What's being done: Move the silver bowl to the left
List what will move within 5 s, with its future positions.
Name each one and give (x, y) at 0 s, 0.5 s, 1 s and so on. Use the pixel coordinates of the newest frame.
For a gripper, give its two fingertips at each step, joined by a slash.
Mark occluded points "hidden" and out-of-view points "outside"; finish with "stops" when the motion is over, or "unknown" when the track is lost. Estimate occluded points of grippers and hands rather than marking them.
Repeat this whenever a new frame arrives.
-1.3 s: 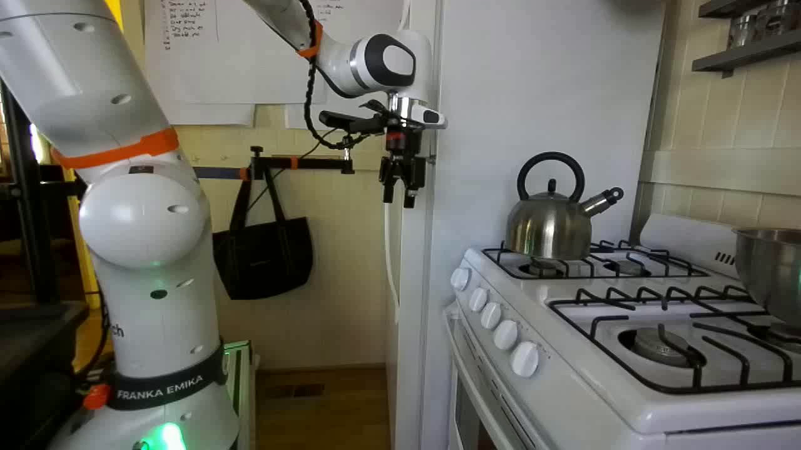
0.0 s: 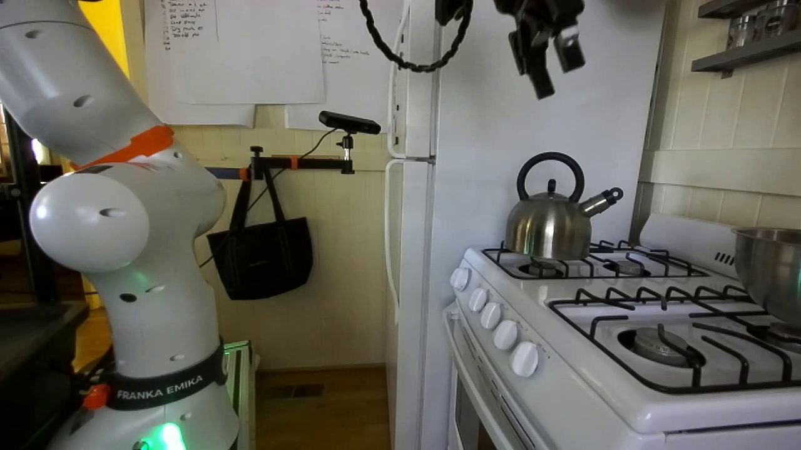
gripper: (577, 69)/(549, 97) outside outside outside outside outside outside outside outside outside outside/(729, 26)

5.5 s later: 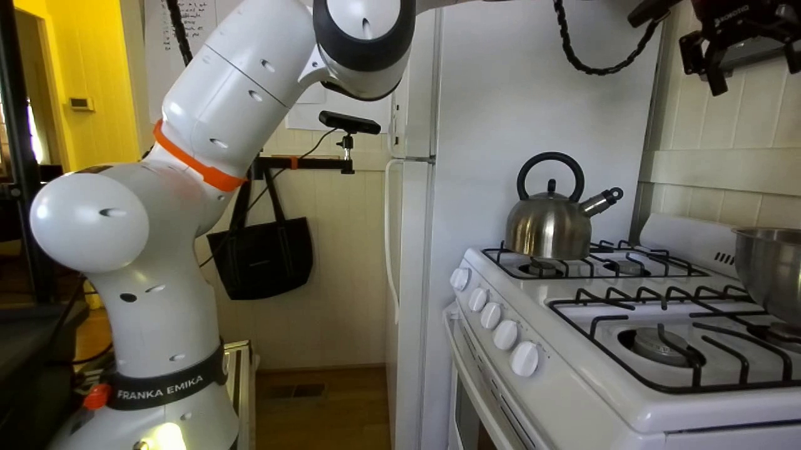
silver bowl: (776, 274) (776, 274) (776, 274) (776, 274) (776, 274) (776, 274) (776, 274) (776, 275) (774, 281) (779, 266) (784, 228)
gripper: outside/(726, 93) outside/(729, 108) (768, 169)/(698, 183) (786, 213)/(703, 219) (788, 213)/(706, 219) (774, 241)/(697, 242) (768, 266)/(694, 262) (755, 276)/(711, 272) (744, 275)/(733, 274) (754, 257)/(743, 256) (768, 224)/(757, 226)

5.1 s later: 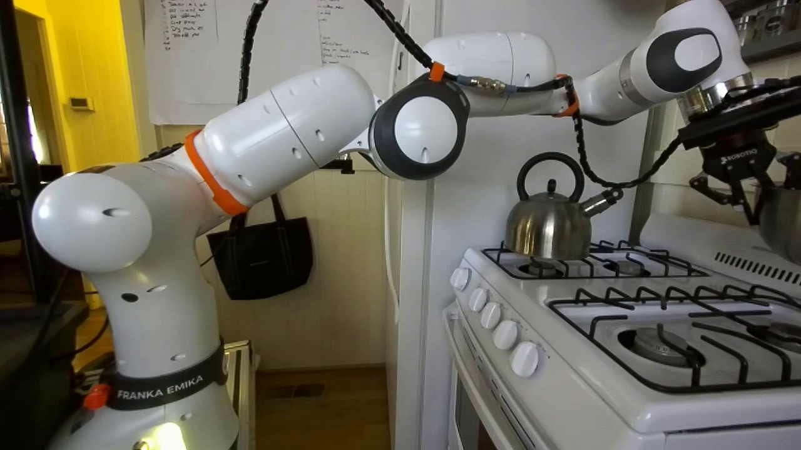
silver bowl: (785, 222) (780, 209) (773, 198) (752, 200) (739, 211) (705, 209) (667, 206) (645, 207) (640, 216) (639, 223) (639, 227)
gripper: (767, 222)/(756, 224) (761, 211)/(752, 214) (773, 197)/(766, 201) (733, 203)/(729, 205) (720, 218)/(717, 221) (697, 221)/(697, 223) (671, 214)/(672, 217) (646, 218)/(647, 222) (643, 224)/(644, 228) (635, 233)/(636, 236) (633, 224)/(635, 233)

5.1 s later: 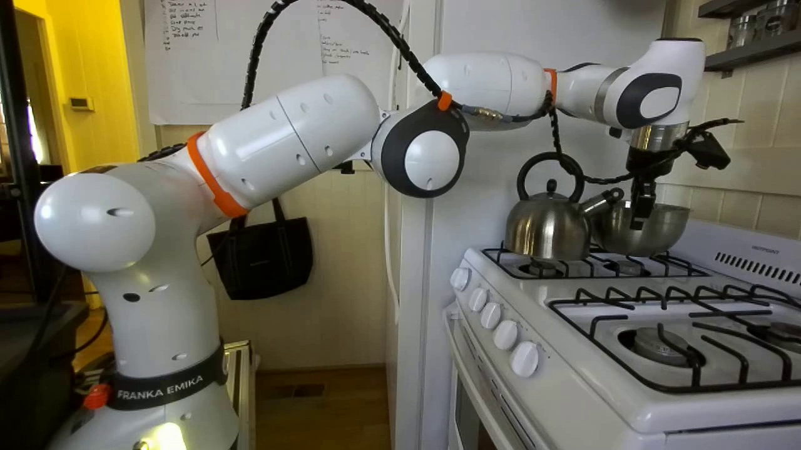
gripper: (634, 218)/(635, 230) (647, 192)/(652, 211) (651, 172)/(667, 190) (642, 156)/(669, 166) (618, 161)/(646, 166) (600, 174)/(627, 178) (629, 178)/(660, 183) (609, 184)/(640, 189) (625, 189)/(658, 196) (625, 190)/(658, 197) (616, 193)/(647, 200)

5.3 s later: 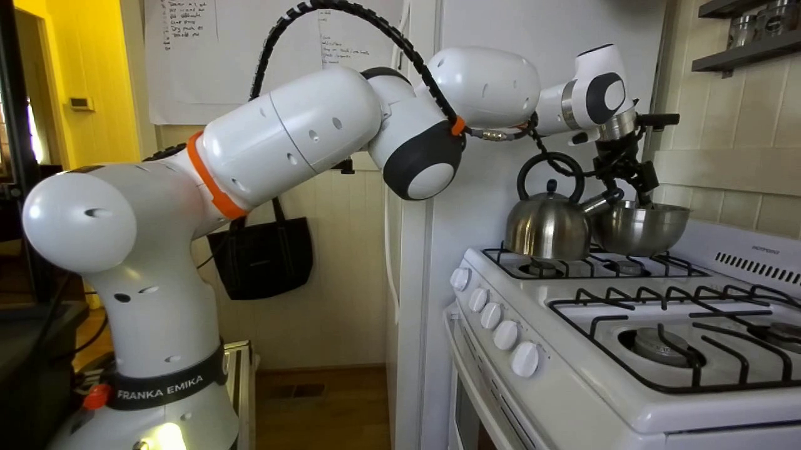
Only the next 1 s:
gripper: (614, 196)/(644, 204) (644, 180)/(672, 191) (750, 139)/(779, 155)

